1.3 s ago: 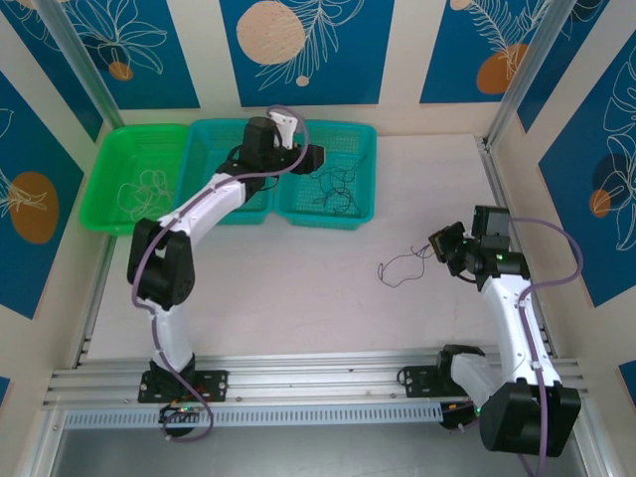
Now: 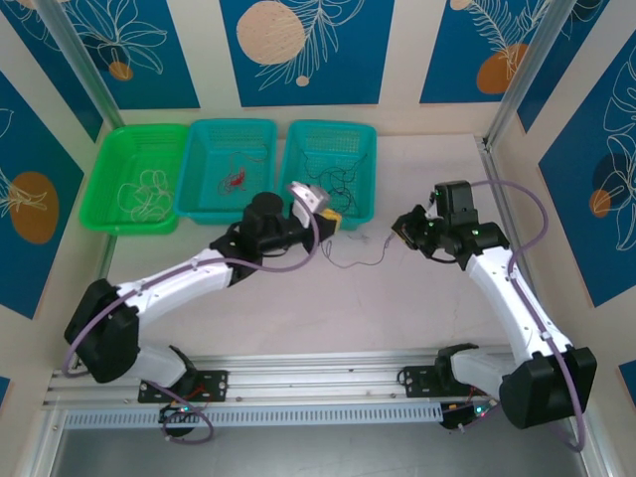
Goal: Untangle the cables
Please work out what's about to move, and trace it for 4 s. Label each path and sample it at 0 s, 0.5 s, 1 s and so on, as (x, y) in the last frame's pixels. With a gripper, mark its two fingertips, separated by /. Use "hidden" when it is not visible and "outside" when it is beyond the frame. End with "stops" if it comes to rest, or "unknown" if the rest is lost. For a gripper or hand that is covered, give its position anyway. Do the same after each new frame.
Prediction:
thin black cable: (355, 252) (362, 241) (331, 165) (330, 173) (329, 181) (328, 187) stops
robot's left gripper: (339, 218)/(339, 218) (328, 179)/(328, 179) (345, 97)/(345, 97) (340, 89)/(340, 89) (323, 128)/(350, 140) (274, 146)/(307, 162) (208, 233)/(245, 239) (180, 239)/(216, 238) (187, 231)/(221, 232)
robot's right gripper: (395, 228)/(397, 230) (408, 252)/(413, 261) (397, 220)/(407, 236) (399, 224)/(409, 240) (403, 226)/(413, 242) (416, 221)/(434, 237) (420, 229)/(452, 240) (409, 228)/(441, 231) (407, 222)/(440, 224)

